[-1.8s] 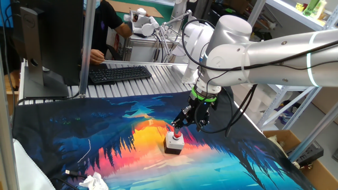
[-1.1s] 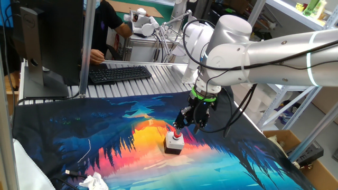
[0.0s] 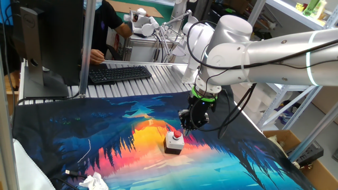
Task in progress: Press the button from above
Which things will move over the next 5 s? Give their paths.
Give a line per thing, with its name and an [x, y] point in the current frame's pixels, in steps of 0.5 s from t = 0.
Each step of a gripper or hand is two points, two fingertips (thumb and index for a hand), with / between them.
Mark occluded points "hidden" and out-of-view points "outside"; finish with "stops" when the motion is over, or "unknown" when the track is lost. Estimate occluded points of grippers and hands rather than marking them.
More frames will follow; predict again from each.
gripper: [185, 134]/[185, 134] [186, 137]/[186, 137] [185, 135]/[185, 135] [186, 132]/[186, 132] [185, 128]/[185, 128] [184, 124]/[184, 124] [183, 122]/[183, 122] [184, 124]/[184, 124] [182, 125]/[182, 125] [181, 127]/[181, 127] [180, 128]/[180, 128]

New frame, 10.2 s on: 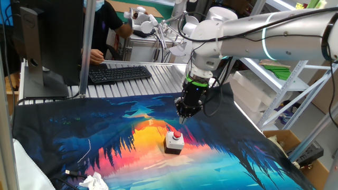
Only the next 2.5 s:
human hand on the left: [102, 54]/[104, 58] [102, 54]/[104, 58] [104, 54]/[106, 57] [111, 53]/[114, 56] [132, 59]/[138, 62] [134, 62]/[140, 65]

